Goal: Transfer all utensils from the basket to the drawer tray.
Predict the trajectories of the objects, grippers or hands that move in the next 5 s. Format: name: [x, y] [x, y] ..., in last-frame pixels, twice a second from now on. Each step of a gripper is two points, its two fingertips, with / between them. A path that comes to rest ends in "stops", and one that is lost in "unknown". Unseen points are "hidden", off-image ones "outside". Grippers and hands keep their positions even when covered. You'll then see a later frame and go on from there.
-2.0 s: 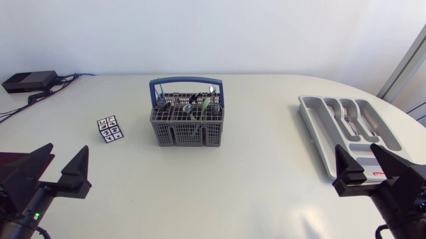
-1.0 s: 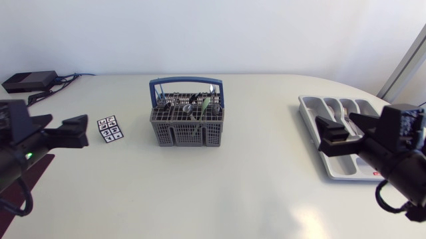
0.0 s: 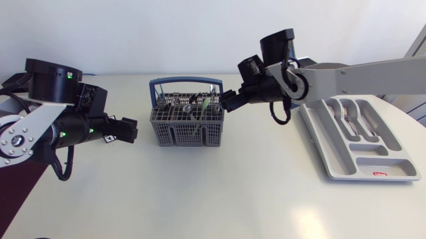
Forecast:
grey cutlery basket with blue handle: [187, 117] [189, 118] [201, 133] [207, 140] stops
small shiny teaspoon: [169, 115] [170, 117] [180, 131] [184, 139] [184, 139] hidden hidden hidden hidden hidden [194, 117]
white plastic spoon: [192, 118] [193, 119] [206, 135] [212, 144] stops
metal spoon: [188, 116] [190, 117] [202, 133] [208, 142] stops
robot's left gripper: [109, 117]/[139, 125] [111, 116]/[141, 124] [115, 117]/[145, 126] [128, 114]/[157, 129] [153, 109]/[177, 129] [177, 119]/[194, 137] [180, 126]/[189, 135] [184, 128]/[185, 129] [182, 126]/[182, 126] [179, 110]/[179, 110] [175, 77]/[176, 78]
robot's right gripper: [220, 101]/[239, 92] [214, 92]/[219, 90] [231, 106]/[234, 104] [243, 115]/[263, 103] [258, 134]/[283, 118] [257, 137]/[282, 121] [256, 138]/[280, 122] [257, 139]/[281, 123] [257, 142]/[282, 125] [257, 146]/[281, 129] [257, 139]/[282, 118]

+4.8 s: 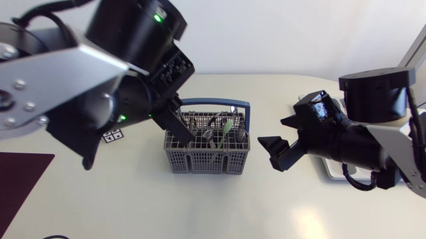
small shiny teaspoon: [186, 122] [208, 108] [226, 114] [232, 116] [231, 122] [278, 134] [337, 148] [375, 158] [378, 165] [377, 171] [377, 171]
robot's left gripper: [173, 95]/[173, 95] [193, 86]/[193, 86] [219, 99]/[219, 99] [219, 100]/[219, 100] [215, 86]/[229, 87] [199, 65]/[223, 67] [182, 98]/[204, 109] [181, 117]/[201, 132] [186, 123]/[204, 142] [194, 128]/[209, 146] [198, 122]/[207, 134]
robot's right gripper: [257, 142]/[282, 123] [244, 134]/[270, 109] [223, 129]/[243, 108] [225, 119]/[230, 113] [225, 123]/[226, 122] [276, 128]/[276, 128] [336, 152]/[336, 152] [369, 166]/[369, 166] [374, 173]/[373, 166] [366, 167]/[368, 154] [347, 166]/[350, 152]

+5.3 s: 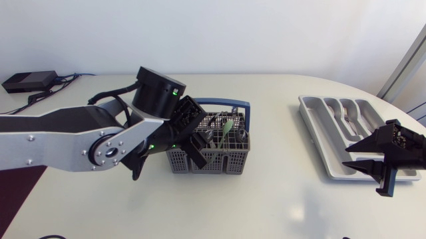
white plastic spoon: [212, 144] [212, 144] [209, 140] [207, 135] [206, 132] [202, 125] [203, 118] [207, 108] [217, 102] [226, 103] [229, 108]
robot's left gripper: [199, 125]/[208, 135] [204, 131]/[209, 136] [210, 133]/[210, 134] [204, 122]/[204, 122] [201, 120]/[201, 120] [200, 111]/[200, 111] [201, 104]/[201, 104] [201, 90]/[201, 90] [213, 82]/[213, 82] [222, 86]/[222, 86] [222, 90]/[222, 90]
robot's right gripper: [341, 166]/[344, 152] [334, 169]/[337, 156] [330, 176]/[333, 162] [326, 175]/[329, 160] [321, 177]/[325, 160] [314, 180]/[317, 164] [311, 182]/[314, 165] [303, 177]/[307, 160] [253, 135]/[263, 117] [223, 116]/[232, 104] [221, 110]/[224, 106]

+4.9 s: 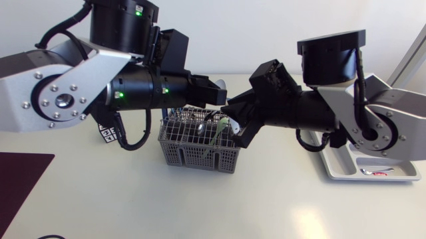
white plastic spoon: [229, 108] [230, 108] [249, 117] [300, 128] [339, 146] [379, 164] [386, 170] stops
metal spoon: [202, 136] [202, 136] [202, 136] [202, 136] [202, 136] [202, 136] [202, 136] [202, 136] [201, 136] [201, 129] [195, 115]
robot's left gripper: [221, 90]/[221, 90] [221, 91]/[225, 92] [200, 57]/[220, 58] [181, 73]/[200, 79] [182, 100]/[199, 108] [185, 115]/[201, 124] [190, 122]/[205, 133] [201, 120]/[210, 126] [207, 126]/[208, 126] [207, 117]/[208, 117] [199, 95]/[200, 95]
robot's right gripper: [221, 110]/[226, 105] [222, 106]/[223, 105] [231, 121]/[231, 121] [314, 130]/[314, 130] [367, 157]/[367, 157] [382, 167]/[382, 166] [384, 172]/[383, 159] [358, 180]/[357, 162] [355, 180]/[354, 161] [350, 182]/[349, 163] [334, 177]/[334, 157]

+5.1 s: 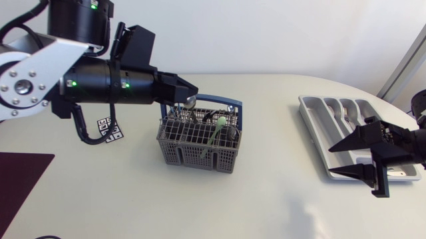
metal spoon: [192, 112] [210, 164] [230, 199] [230, 199] [230, 199] [230, 200] [230, 201] [230, 203] [248, 179] [284, 141] [290, 135]
robot's left gripper: [198, 90]/[199, 90] [217, 103]/[217, 103] [209, 126]/[211, 128] [217, 181]/[220, 195] [229, 192]/[229, 210] [235, 191]/[234, 208] [234, 199]/[233, 206] [234, 204]/[234, 205] [251, 180]/[251, 180] [285, 146]/[286, 146] [297, 135]/[297, 135]
robot's right gripper: [328, 174]/[328, 153] [281, 162]/[281, 137] [257, 184]/[258, 160] [267, 205]/[268, 181] [287, 211]/[287, 187] [294, 216]/[294, 191] [296, 218]/[296, 193] [297, 219]/[297, 194] [292, 216]/[293, 191] [272, 177]/[278, 156] [268, 147]/[271, 135]

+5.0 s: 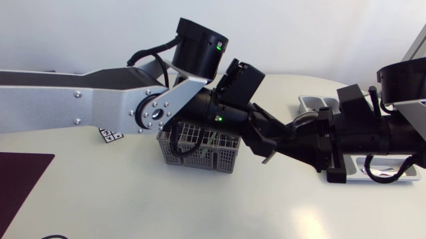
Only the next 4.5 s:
metal spoon: [290, 135] [285, 121] [284, 122] [297, 129] [337, 143] [385, 155] [398, 160] [384, 168] stops
robot's left gripper: [297, 135]/[297, 135] [293, 120]/[293, 120] [294, 120]/[295, 121] [276, 68]/[303, 79] [229, 69]/[254, 84] [222, 91]/[245, 112] [221, 101]/[243, 125] [215, 108]/[236, 134] [217, 118]/[234, 146] [214, 120]/[229, 149]
robot's right gripper: [268, 147]/[271, 135] [266, 144]/[267, 141] [266, 140]/[266, 140] [267, 154]/[267, 154] [331, 158]/[331, 158] [384, 169]/[384, 169] [400, 174]/[400, 174] [401, 170]/[400, 158] [356, 162]/[359, 148] [283, 152]/[290, 138]

